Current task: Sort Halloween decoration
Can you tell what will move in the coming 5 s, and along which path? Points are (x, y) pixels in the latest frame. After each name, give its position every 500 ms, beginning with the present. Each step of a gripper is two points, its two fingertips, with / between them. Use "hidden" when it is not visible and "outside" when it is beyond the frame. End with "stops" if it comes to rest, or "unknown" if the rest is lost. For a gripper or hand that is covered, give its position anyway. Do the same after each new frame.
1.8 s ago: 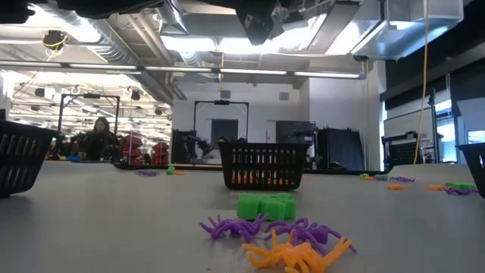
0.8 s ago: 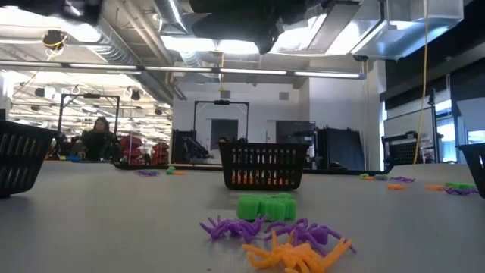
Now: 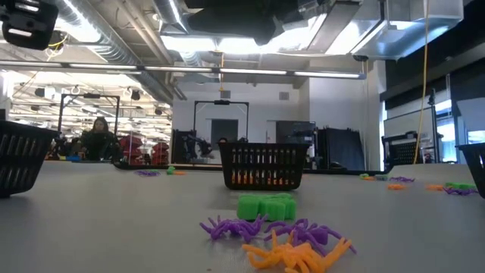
green plastic toy: (266, 202) (266, 202) (266, 202) (266, 202) (266, 202) (266, 202) (266, 202) (266, 202) (257, 194) (252, 193) (249, 194)
robot's right gripper: (187, 4)/(191, 25) (188, 3)/(191, 22) outside outside/(188, 8) outside/(190, 12) outside/(190, 12) (219, 34)/(218, 50) (299, 126)/(275, 130) (277, 212)/(264, 197) (272, 203)/(271, 203) (269, 172)/(268, 172)

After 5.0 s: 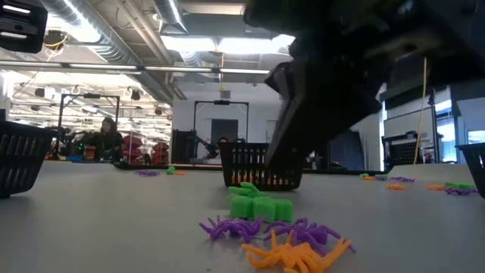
green plastic toy: (249, 194) (247, 195) (270, 201) (286, 165) (398, 74) hidden hidden hidden hidden hidden hidden
robot's left gripper: outside outside outside outside outside outside outside outside (80, 19)/(59, 13) outside outside
robot's right gripper: (269, 172)/(268, 172) (255, 186)/(247, 180) (244, 217)/(239, 208) (256, 178)/(255, 177) (361, 74)/(360, 74) outside outside outside/(465, 93) (433, 28)/(412, 52) (367, 15)/(356, 36) (337, 11)/(332, 28)

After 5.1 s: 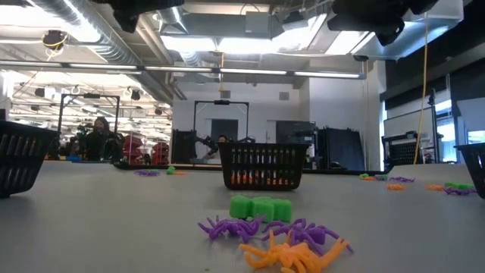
robot's left gripper: outside (190, 41)/(191, 34) (190, 44)/(192, 38) (196, 63)/(200, 58) (185, 102)/(189, 98) (189, 92)/(192, 89) (182, 99)/(186, 97) stops
robot's right gripper: (332, 11)/(329, 26) (302, 42)/(309, 51) (302, 87)/(310, 92) (309, 110)/(317, 113) (330, 131)/(339, 132) (333, 133)/(342, 133) (349, 140)/(359, 140) (369, 151)/(379, 149) (393, 174)/(404, 172) (408, 185)/(420, 182) (408, 188)/(420, 185)

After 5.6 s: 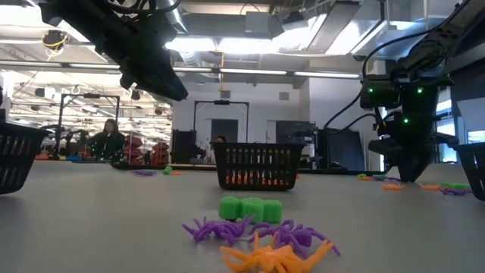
purple toy spider: (398, 180) (394, 178) (380, 174) (384, 143) (379, 105) (333, 37) (269, 26) (236, 32) (236, 35) stops
robot's left gripper: (182, 98)/(186, 96) (182, 98)/(186, 96) (182, 99)/(186, 96) (182, 99)/(186, 96) (185, 98)/(188, 93) (205, 23)/(202, 9) (208, 13)/outside (212, 15)/outside (211, 16)/(210, 1) (214, 27)/(215, 15) (214, 26)/(215, 14)
robot's right gripper: (408, 189)/(414, 187) (411, 188)/(412, 187) (394, 167)/(394, 167) (375, 143)/(375, 143) (397, 110)/(397, 110) (344, 45)/(344, 45) (270, 38)/(270, 38) (237, 40)/(237, 40) (238, 47)/(238, 47) stops

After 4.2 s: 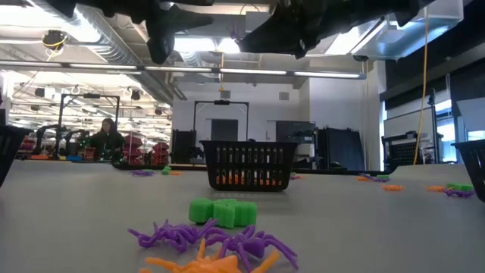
purple toy spider: (236, 36) (236, 37) (236, 38) (236, 39) (236, 41) (235, 43) (233, 43) (229, 43) (223, 52) (223, 59) (205, 50)
robot's left gripper: (212, 18)/(211, 3) (214, 27)/(215, 15) (214, 14)/(214, 1) (213, 29)/(214, 14) (216, 43)/(220, 17) (230, 44)/(234, 18) (230, 50)/(235, 25) (228, 54)/(235, 31) (224, 64)/(230, 46) (225, 59)/(227, 54) (215, 61)/(215, 61)
robot's right gripper: (239, 48)/(239, 48) (239, 48)/(239, 48) (240, 51)/(240, 51) (240, 50)/(240, 50) (239, 49)/(239, 49) (238, 56)/(238, 56) (237, 53)/(237, 53) (231, 51)/(231, 51) (228, 54)/(228, 54) (228, 56)/(228, 56) (228, 57)/(235, 69)

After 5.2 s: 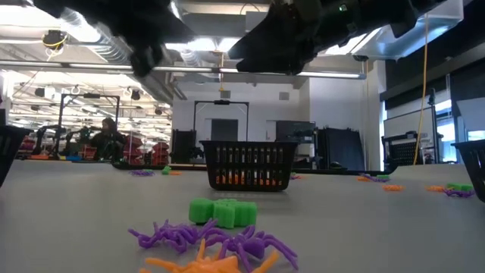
purple toy spider: (141, 174) (141, 174) (141, 174) (141, 174) (141, 174) (141, 174) (141, 174) (141, 174) (137, 174) (120, 160) (47, 100)
robot's left gripper: (188, 35)/(188, 35) outside outside outside outside (102, 109)/(99, 105) (136, 138)/(143, 139) (135, 175)/(142, 178) (131, 177)/(135, 179) (120, 157)/(120, 157) (39, 94)/(39, 94)
robot's right gripper: (229, 55)/(237, 69) (229, 50)/(237, 66) (227, 34)/(231, 58) (226, 30)/(230, 55) (226, 30)/(230, 55) (224, 23)/(228, 49) (225, 29)/(230, 54) (229, 44)/(234, 65) (229, 47)/(235, 67) (230, 48)/(235, 68) (231, 53)/(237, 71)

